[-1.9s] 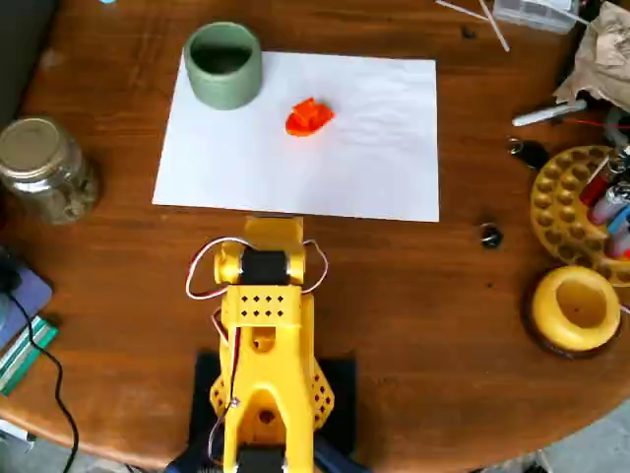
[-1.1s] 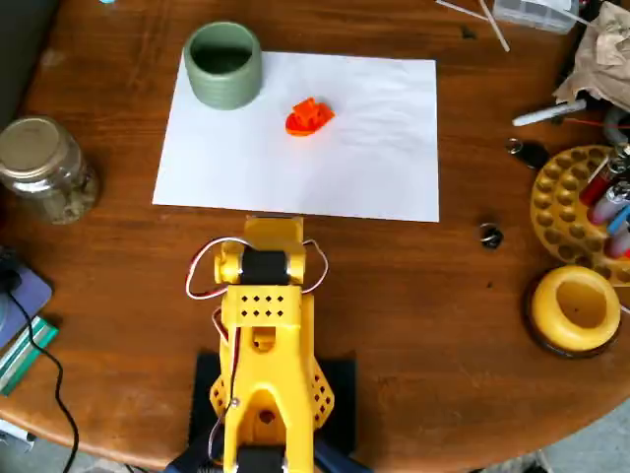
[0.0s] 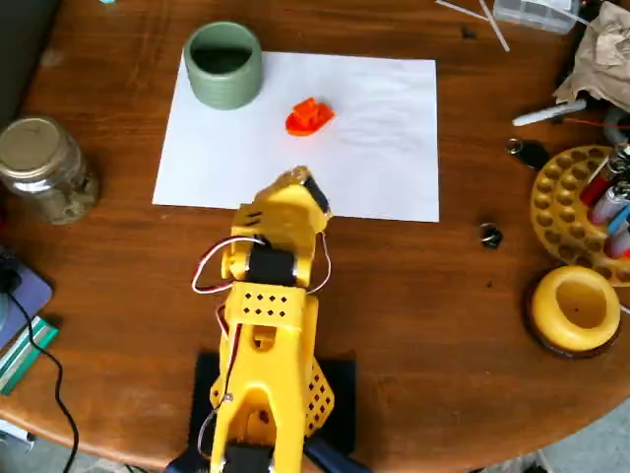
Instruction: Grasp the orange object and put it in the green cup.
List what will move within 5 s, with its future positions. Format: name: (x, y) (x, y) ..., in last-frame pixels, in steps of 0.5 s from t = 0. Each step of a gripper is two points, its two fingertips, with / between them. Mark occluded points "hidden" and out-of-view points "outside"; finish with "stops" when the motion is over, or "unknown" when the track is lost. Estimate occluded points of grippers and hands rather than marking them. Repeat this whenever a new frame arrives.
orange toy boat: (309, 117) (309, 117) (309, 117) (309, 117) (309, 117) (308, 117) (307, 117) (305, 114) (276, 71) (238, 31) (212, 17)
gripper: (291, 163)/(291, 163) (287, 126)/(287, 126) (291, 114)/(291, 114) (294, 100)/(315, 99) (285, 95)/(318, 93) (285, 94)/(317, 92) (289, 95)/(311, 94) (293, 96)/(302, 96) (264, 51)/(274, 50) (223, 11)/(233, 10) outside

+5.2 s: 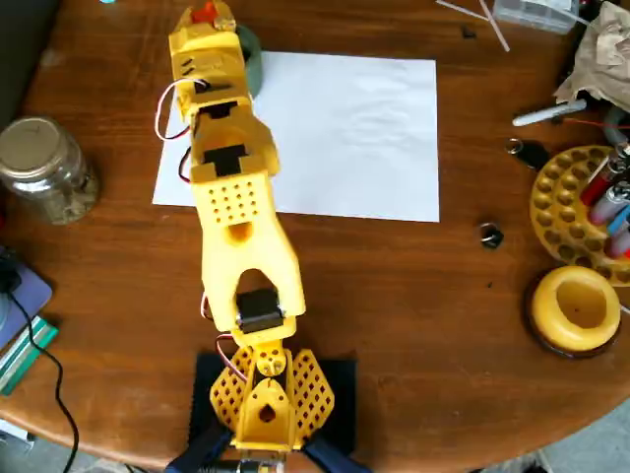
orange toy boat: (205, 18) hidden hidden (225, 62) stops
gripper: (196, 4)/(206, 3) (198, 14)/(225, 9) (200, 17)/(221, 12) (268, 51)/(268, 51) (292, 122)/(292, 122) (288, 188)/(288, 188) (284, 244)/(284, 244) stops

